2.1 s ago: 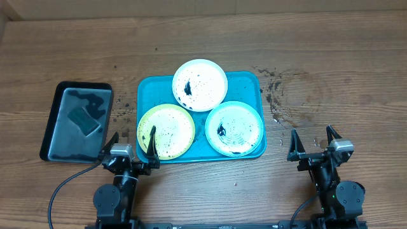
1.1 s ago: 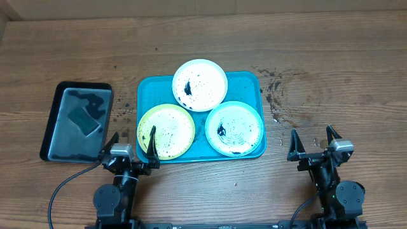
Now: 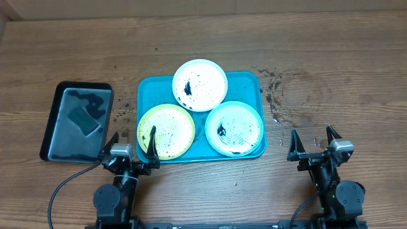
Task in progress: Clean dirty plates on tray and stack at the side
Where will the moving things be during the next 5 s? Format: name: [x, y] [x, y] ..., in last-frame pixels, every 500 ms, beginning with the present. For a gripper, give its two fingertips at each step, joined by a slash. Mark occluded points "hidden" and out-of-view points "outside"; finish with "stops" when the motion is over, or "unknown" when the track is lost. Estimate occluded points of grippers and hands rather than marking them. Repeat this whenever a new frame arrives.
robot's left gripper: [118, 134]/[152, 134] [122, 133]/[154, 135] [124, 124]/[160, 143] [95, 80]/[136, 82] [63, 97]/[95, 81] [64, 129]/[86, 105] [78, 133]/[99, 113] [85, 134]/[97, 122] [90, 129]/[91, 128] [71, 131]/[92, 110] [67, 122]/[85, 106]

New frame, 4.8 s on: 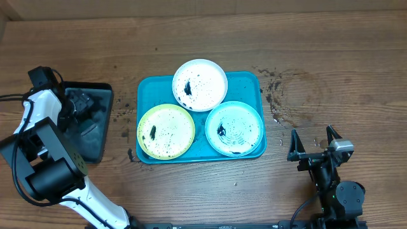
robot's left gripper: [67, 126]/[88, 106] [66, 120]/[84, 104] [68, 121]/[84, 107] [71, 119]/[80, 112] [65, 126]/[82, 111] [83, 124]/[84, 124] [78, 138]/[97, 122] [89, 131]/[91, 129] [68, 125]/[91, 107] [71, 123]/[85, 111] [87, 131]/[90, 128]

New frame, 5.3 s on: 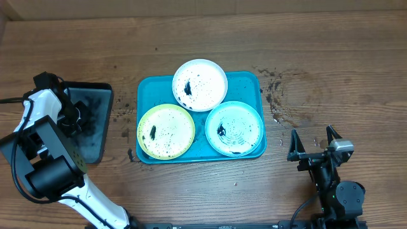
dark green sponge: [77, 122] [77, 119] [75, 114] [65, 100] [72, 109] [80, 120] [84, 104] [120, 116] [156, 129] [170, 134] [170, 134]
robot's left gripper: [88, 129]/[89, 128] [80, 130]/[93, 119] [86, 125]/[86, 125] [65, 99]/[66, 99] [73, 108]/[74, 108] [82, 120]/[82, 120] [92, 100]/[92, 100] [177, 120]/[178, 120] [172, 132]/[174, 132] [155, 114]/[166, 112] [122, 92]/[152, 80]

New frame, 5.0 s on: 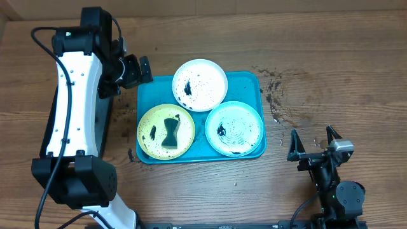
dark green sponge: [170, 134] [170, 134] [170, 134] [170, 134] [170, 134] [170, 134] [171, 134] [171, 134] [172, 135] [167, 133] [158, 131]
robot's left gripper: [122, 92]/[152, 80] [126, 106]/[156, 94] [126, 106]/[156, 94] [126, 108]/[156, 96] [126, 107]/[156, 95] [127, 107]/[156, 95] [143, 116]/[165, 109] [162, 129]/[177, 126] [163, 132]/[178, 129] [168, 132]/[175, 131] [157, 131]/[157, 130]
robot's right gripper: [294, 130]/[327, 127] [290, 147]/[319, 123] [281, 120]/[310, 103] [215, 88]/[231, 87] [193, 113]/[206, 114] [191, 120]/[203, 120] [193, 129]/[198, 129] [195, 130]/[196, 130] stops

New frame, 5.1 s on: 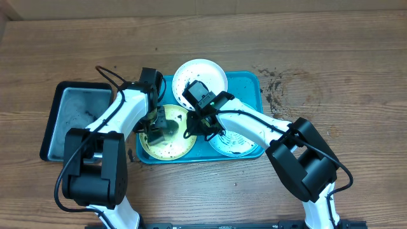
dark green sponge: [156, 130] [162, 124] [167, 122] [154, 129] [163, 131] [151, 121] [132, 108] [99, 104] [81, 114] stops
yellow plate: [168, 132] [168, 132] [168, 132] [167, 133] [168, 132] [168, 127] [167, 121] [176, 109] [198, 116] [190, 112] [181, 113]
robot's left gripper: [150, 129]/[150, 129] [166, 106]/[167, 106] [171, 119]/[172, 119] [143, 127]/[143, 127] [167, 122]/[167, 122] [152, 135]/[152, 135] [140, 109]/[140, 109] [91, 102]/[91, 102] [75, 109]/[75, 108] stops
robot's right gripper: [197, 130]/[197, 130] [197, 130]/[197, 130] [197, 130]/[197, 130] [196, 130]/[196, 130] [197, 130]/[197, 130] [196, 130]/[196, 130] [196, 128]/[196, 128] [205, 101]/[205, 101] [213, 98]/[213, 98] [199, 100]/[199, 100] [194, 100]/[194, 100]

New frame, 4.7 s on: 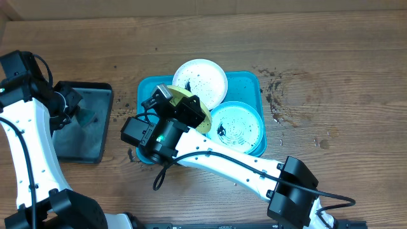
dark green sponge: [81, 114] [81, 114] [81, 114] [81, 114] [82, 113] [97, 107] [112, 102] [124, 100] [135, 101] [147, 102] [170, 111]
yellow plate: [186, 110] [178, 115] [181, 106] [270, 68] [296, 90] [294, 92] stops
white plate: [200, 85] [200, 85] [200, 85] [200, 85] [200, 85] [200, 85] [200, 85] [194, 92] [185, 102] [175, 112] [172, 115]
robot's left gripper: [76, 110]/[76, 109] [76, 110]/[76, 109] [76, 110]/[76, 110] [76, 110]/[76, 110] [77, 107]/[77, 107] [88, 99]/[88, 98] [110, 92]/[110, 92] [113, 92]/[113, 92] [123, 93]/[123, 93] [143, 95]/[143, 95] [169, 107]/[169, 107]
robot's right gripper: [199, 99]/[199, 99] [193, 102]/[193, 102] [211, 95]/[211, 95] [303, 77]/[303, 77] [323, 102]/[323, 102] [286, 87]/[304, 95] [220, 76]/[245, 77] [221, 81]/[231, 81] [214, 89]/[217, 89] [202, 112]/[203, 112] [194, 110]/[204, 110]

